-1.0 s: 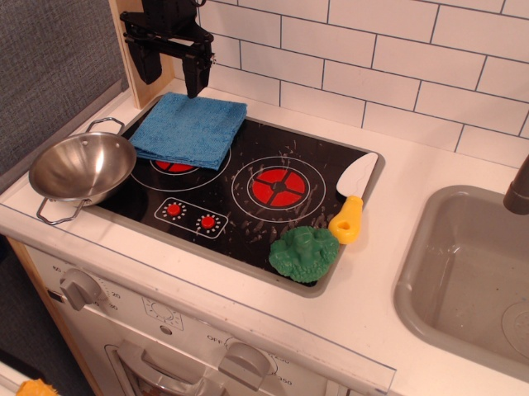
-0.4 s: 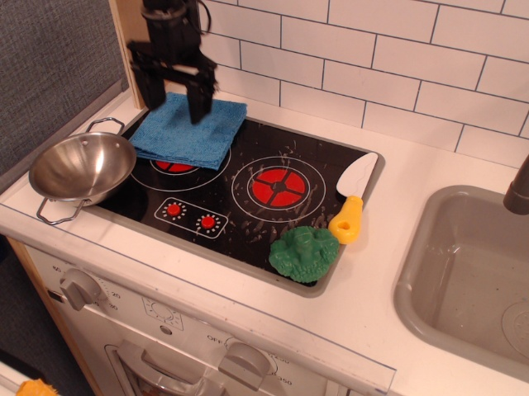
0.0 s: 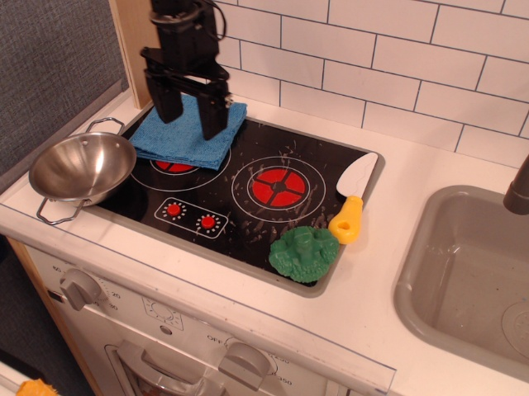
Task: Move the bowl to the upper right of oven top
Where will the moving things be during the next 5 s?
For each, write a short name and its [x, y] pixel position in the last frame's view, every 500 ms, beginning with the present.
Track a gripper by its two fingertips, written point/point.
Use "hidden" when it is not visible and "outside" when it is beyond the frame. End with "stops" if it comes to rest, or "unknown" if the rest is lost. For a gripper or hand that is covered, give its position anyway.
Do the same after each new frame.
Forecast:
steel bowl with two handles: [83, 169] [83, 169] [83, 169] [84, 169] [89, 167] [99, 161] [155, 131] [261, 116] [263, 134] [273, 138] [281, 141]
black robot gripper: [170, 120]/[211, 138] [127, 147]/[168, 166] [105, 165]/[146, 186] [111, 179]/[148, 200] [120, 190]/[141, 204] [129, 173]/[142, 184] [182, 125]/[191, 133] [281, 114]/[290, 122] [282, 141]/[291, 150] [285, 129]/[305, 144] [271, 110]/[313, 132]

